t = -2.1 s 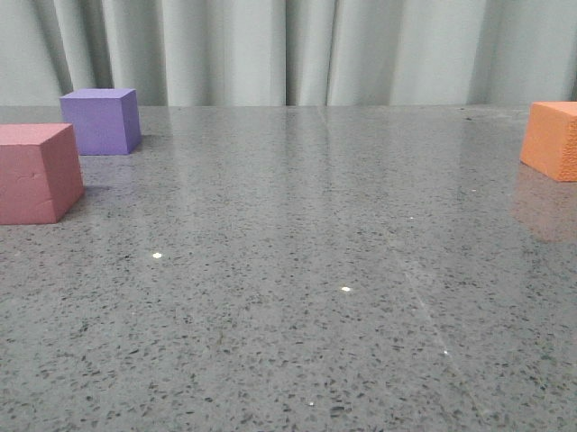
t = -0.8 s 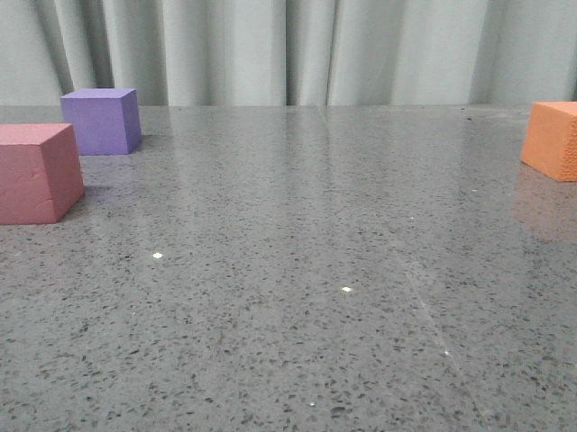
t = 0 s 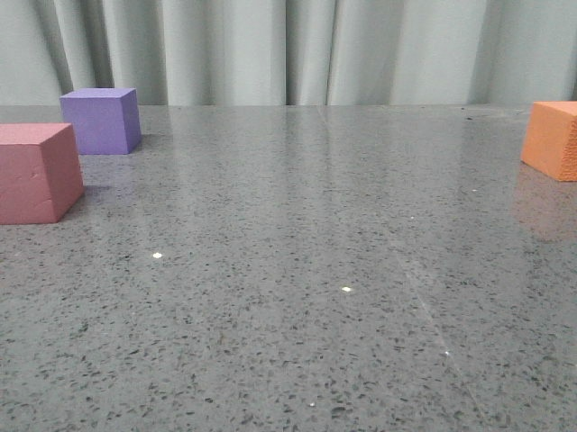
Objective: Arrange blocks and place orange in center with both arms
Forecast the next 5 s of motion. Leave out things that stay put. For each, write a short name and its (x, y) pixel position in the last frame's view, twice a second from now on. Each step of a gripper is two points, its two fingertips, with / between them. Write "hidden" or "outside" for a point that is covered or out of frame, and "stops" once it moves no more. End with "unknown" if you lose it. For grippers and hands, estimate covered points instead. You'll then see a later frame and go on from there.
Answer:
orange foam block: (568, 141) (568, 141) (568, 141) (568, 141) (568, 141) (570, 137) (487, 95) (364, 101) (299, 125) (274, 135) (264, 139)
robot's right gripper: outside outside outside (565, 68)/outside (549, 121)/outside (554, 133)/outside (464, 68)/(513, 72) (329, 88)/(378, 99) (262, 111)/(312, 119) (239, 118)/(304, 127) (278, 25)/(351, 28)

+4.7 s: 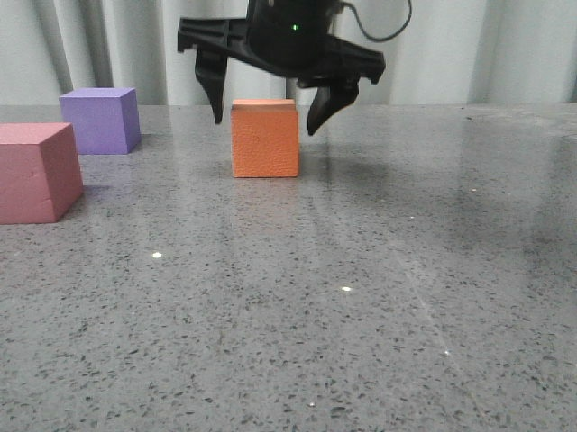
robot's right gripper: (237, 110)/(305, 120) outside outside outside outside outside outside outside stops

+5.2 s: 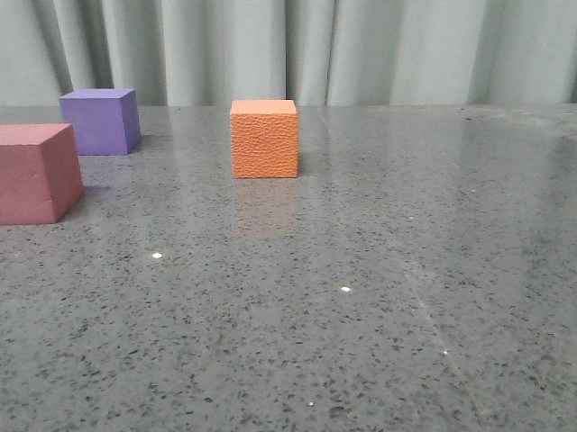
orange foam block: (264, 139) (264, 139) (264, 139) (264, 139) (264, 139) (264, 139) (264, 139) (264, 139) (264, 139) (255, 103) (204, 30)
robot's left gripper: outside outside outside outside outside outside (230, 66)/(300, 59) (230, 78)/(300, 69) (231, 119)/(298, 114) (243, 119)/(286, 117) outside

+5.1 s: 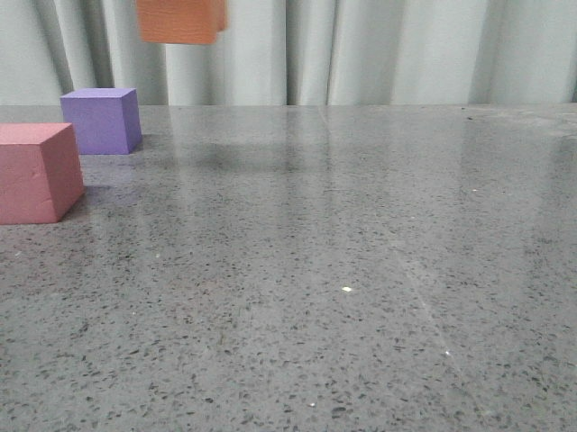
orange foam block: (181, 4) (54, 53) (50, 71) (49, 87) (57, 97) (70, 123) (71, 129) (72, 136) stops
robot's left gripper: outside (39, 31)/(89, 30) (33, 49)/(82, 47) (28, 64)/(77, 62) (44, 84)/(91, 82) (58, 104)/(103, 101) (57, 114)/(102, 113) (55, 116)/(103, 114) (46, 117)/(112, 114) (4, 29)/(77, 25) outside

